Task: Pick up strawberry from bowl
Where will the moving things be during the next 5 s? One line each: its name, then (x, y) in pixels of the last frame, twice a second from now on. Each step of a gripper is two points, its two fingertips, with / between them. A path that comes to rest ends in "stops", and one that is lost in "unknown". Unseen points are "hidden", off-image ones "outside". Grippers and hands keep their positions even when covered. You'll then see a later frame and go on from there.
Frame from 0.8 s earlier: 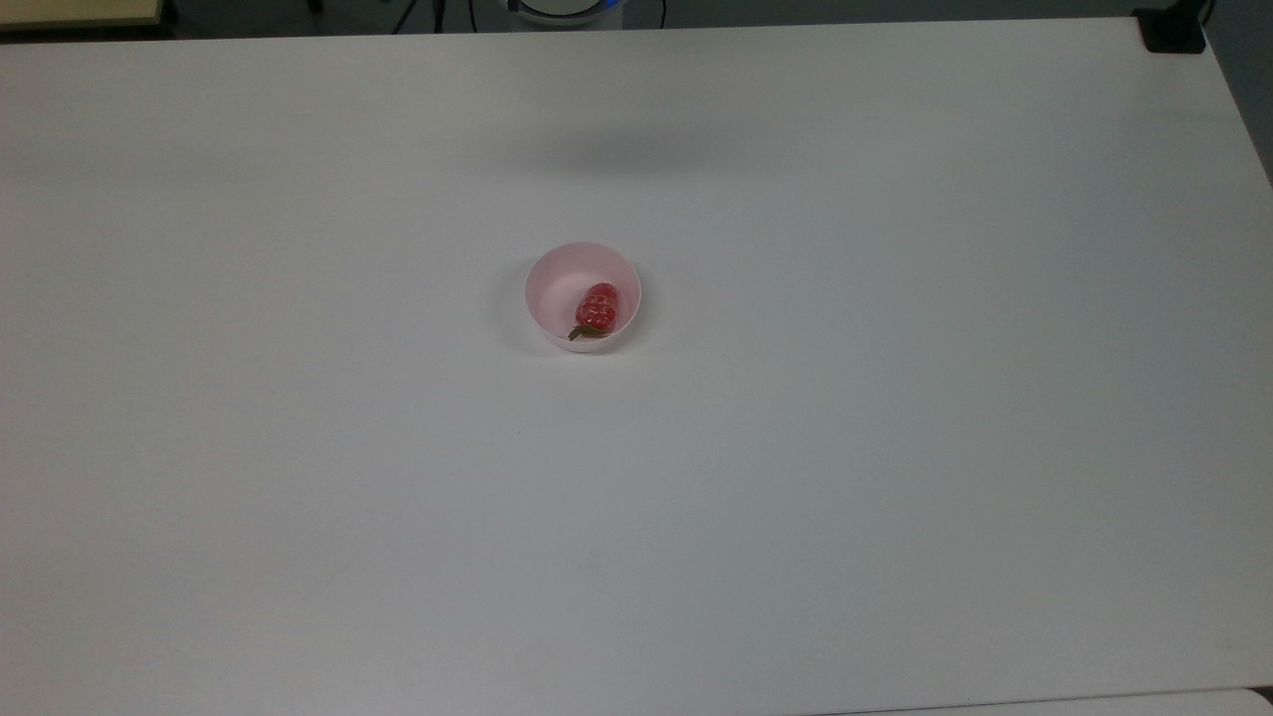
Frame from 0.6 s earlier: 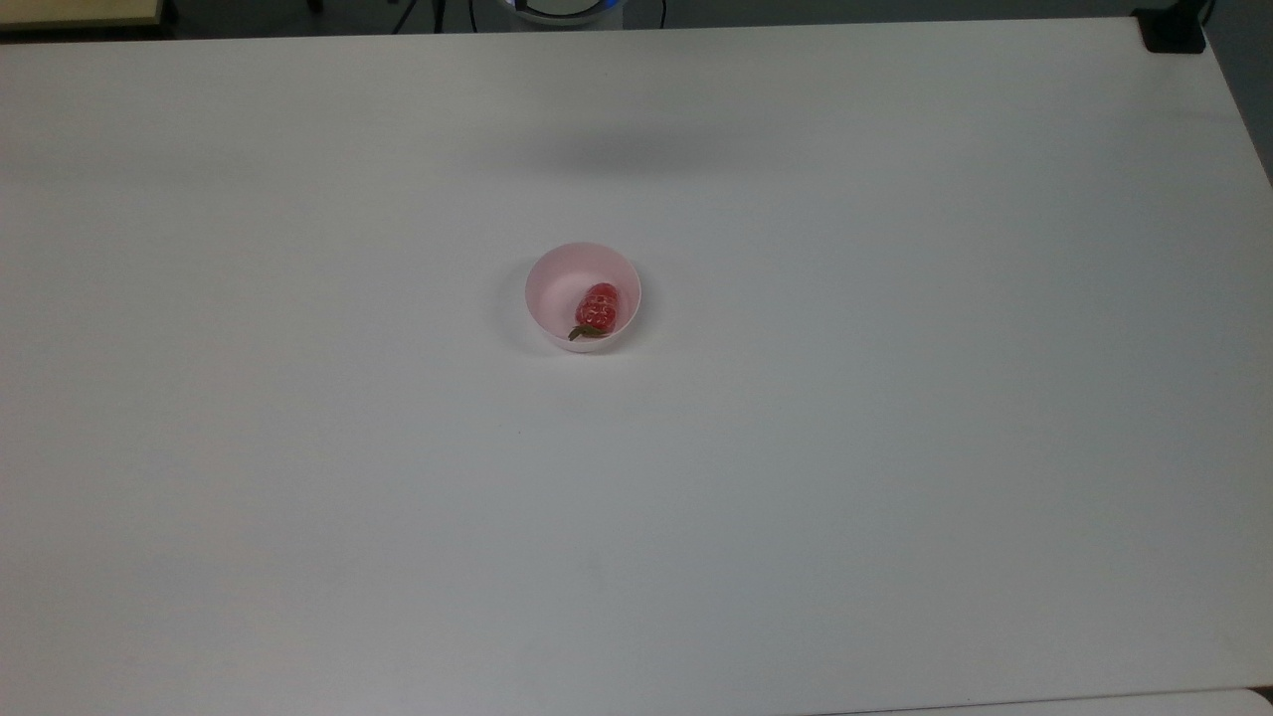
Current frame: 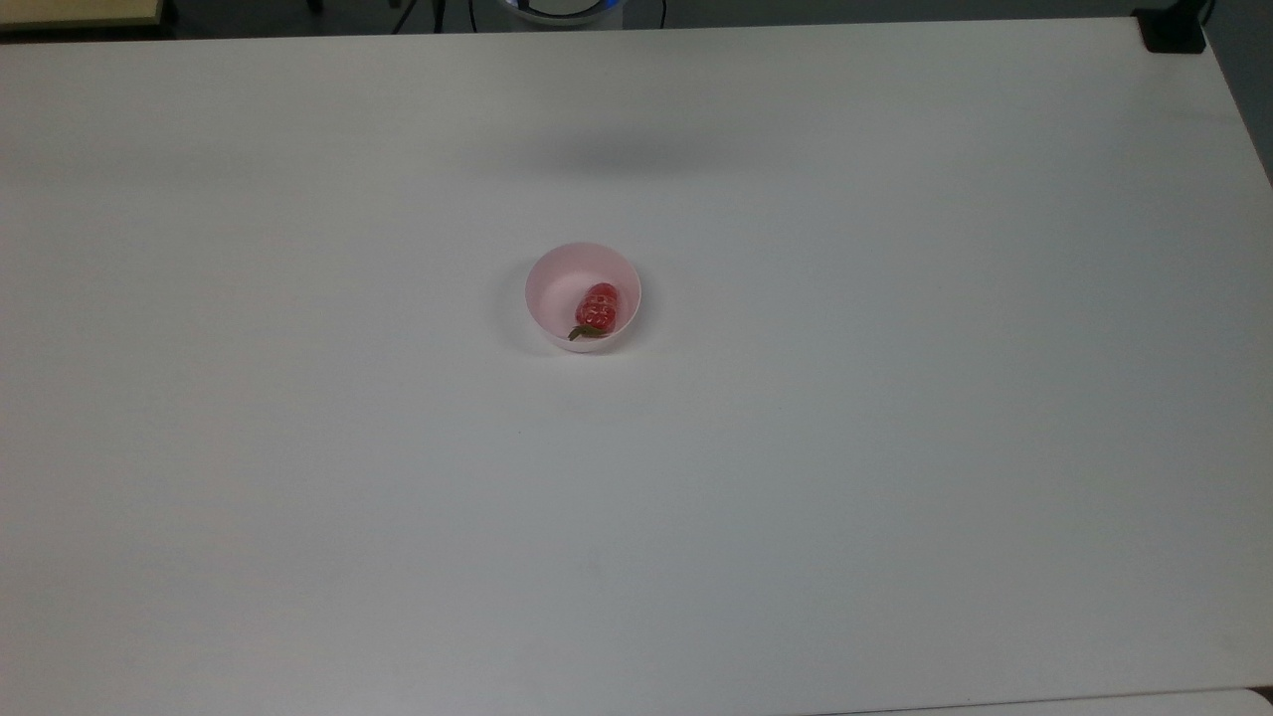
red toy strawberry: (595, 310) (595, 310) (595, 310) (595, 310) (595, 310) (595, 310) (603, 314) (595, 314) (591, 310) (585, 292) (469, 255)
black robot gripper: outside (443, 96)/(561, 100) (495, 184)/(593, 192) (534, 259)/(604, 270) (547, 296)/(617, 308) (551, 301)/(622, 313) (559, 299)/(629, 309) (570, 306)/(621, 314) (571, 306)/(617, 314) (565, 288)/(611, 296) (451, 250)/(499, 257)

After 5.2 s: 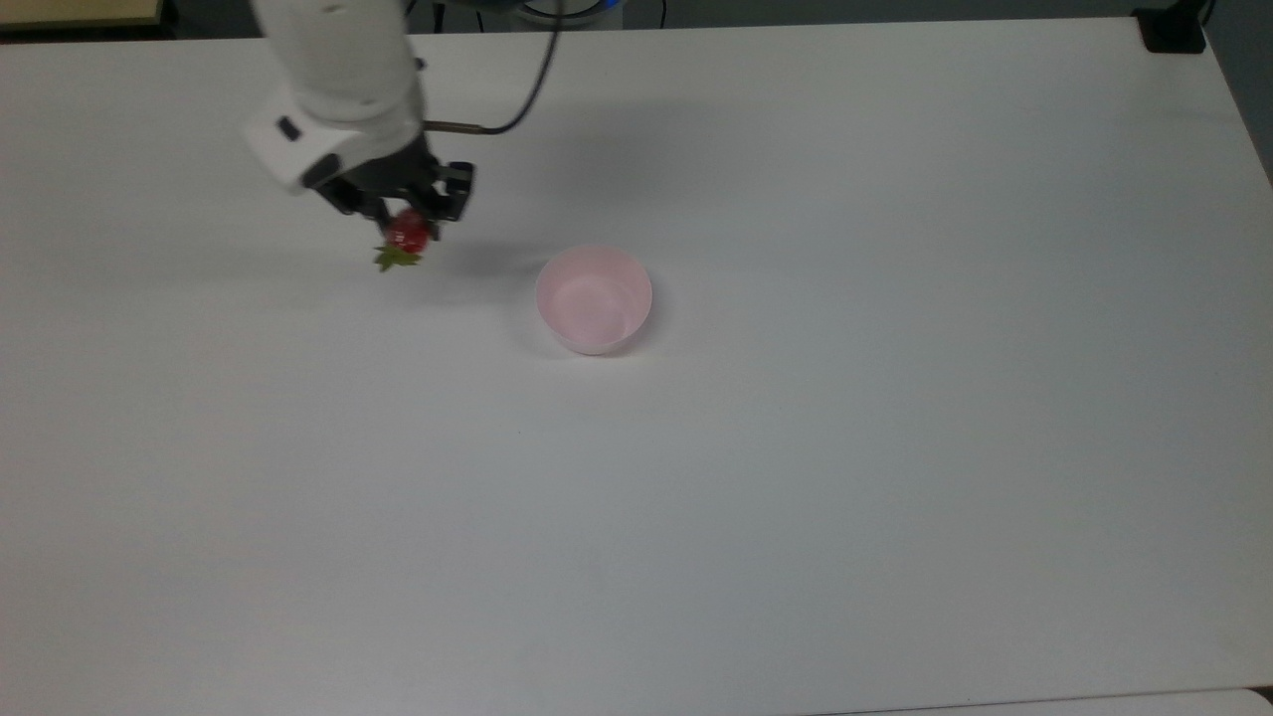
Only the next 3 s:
red toy strawberry: (404, 239) (307, 270) (294, 289) (280, 290) stops
black robot gripper: (386, 233)/(436, 239) (291, 262)/(340, 268) (271, 274)/(342, 286) (239, 230)/(347, 252) (346, 121)/(466, 147) (428, 16)/(551, 42) (432, 34)/(555, 56)

